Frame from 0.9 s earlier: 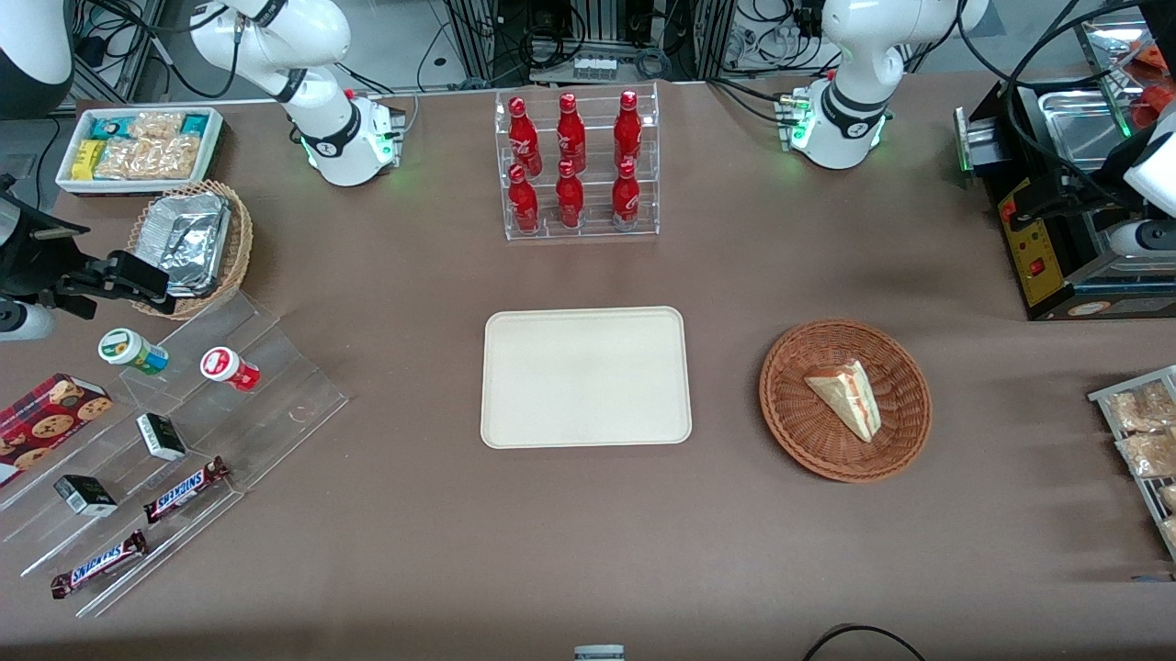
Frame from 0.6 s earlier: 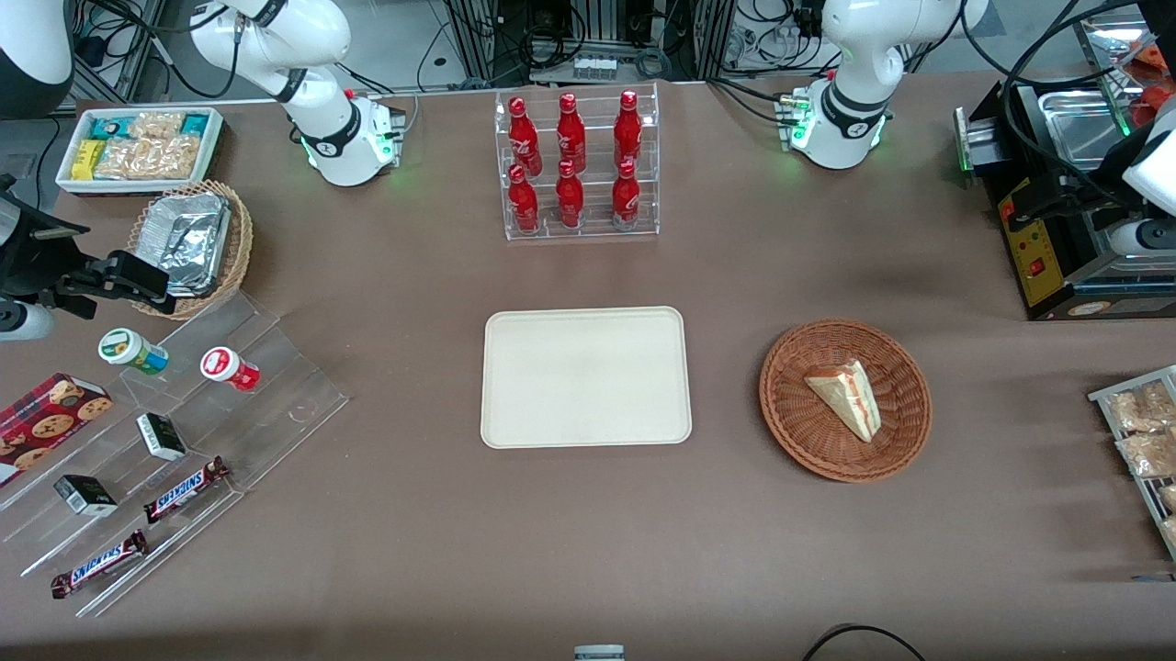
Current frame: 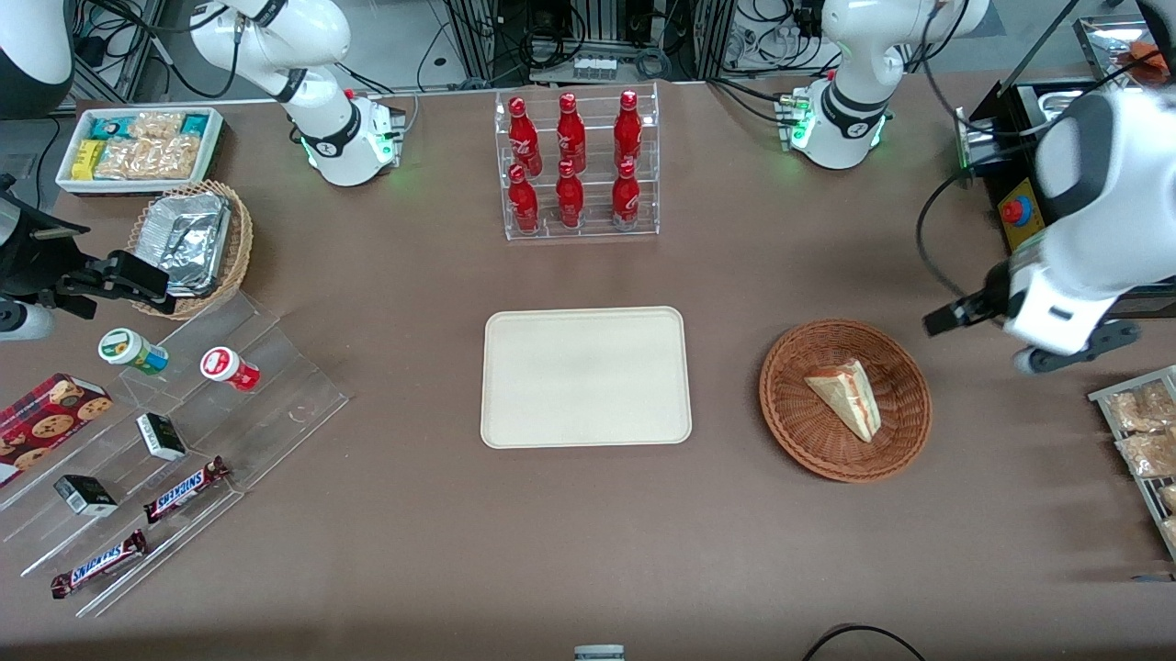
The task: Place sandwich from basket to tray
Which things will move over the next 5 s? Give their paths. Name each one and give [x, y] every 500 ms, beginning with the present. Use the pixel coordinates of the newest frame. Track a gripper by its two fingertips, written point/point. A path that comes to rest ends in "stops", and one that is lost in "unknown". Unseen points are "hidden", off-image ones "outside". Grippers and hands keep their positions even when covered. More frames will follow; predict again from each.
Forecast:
triangular sandwich: [847, 397] [847, 397] [847, 397] [847, 397] [826, 387] [776, 363] [681, 353] [594, 365] [585, 363] stops
gripper: [932, 328]/[989, 307] [871, 373]/[907, 340] [833, 387]/[868, 355] [828, 387]/[863, 358] [844, 384]/[856, 373] [824, 335]/[832, 331] [657, 305]/[666, 303] [590, 334]/[598, 333] [577, 337]/[584, 336] [563, 344]/[601, 338] [604, 322]/[660, 305]

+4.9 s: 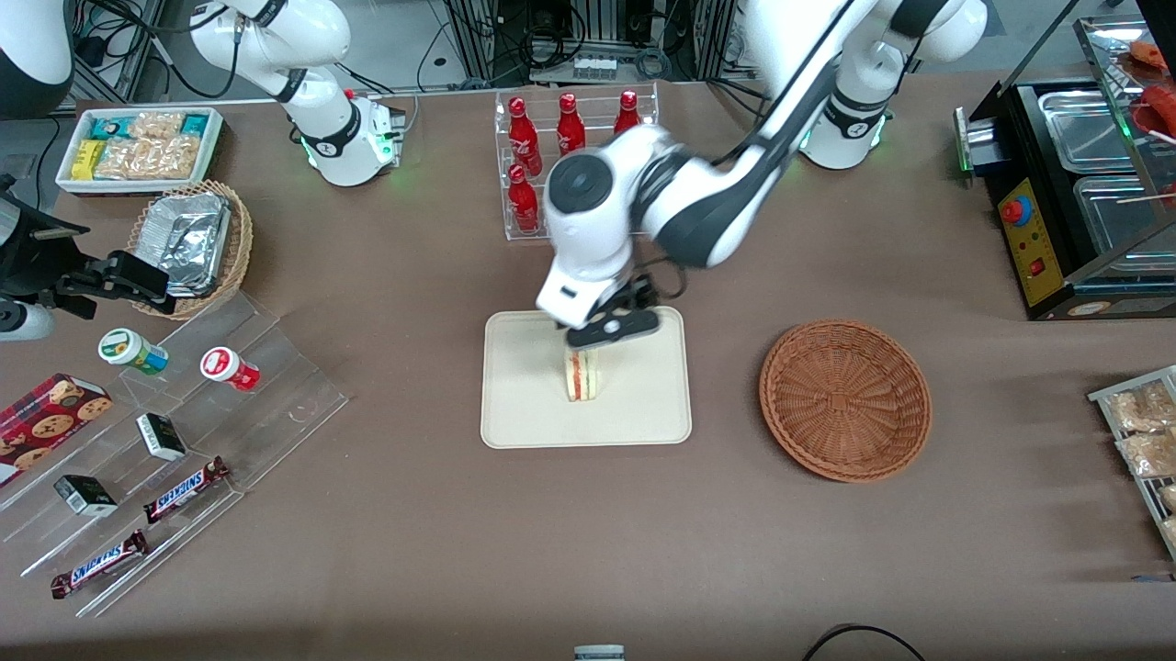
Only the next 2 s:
gripper: [584, 330]/[638, 316] [713, 306]/[777, 284] [926, 285]/[1000, 274] [1009, 269]/[1086, 263] unknown

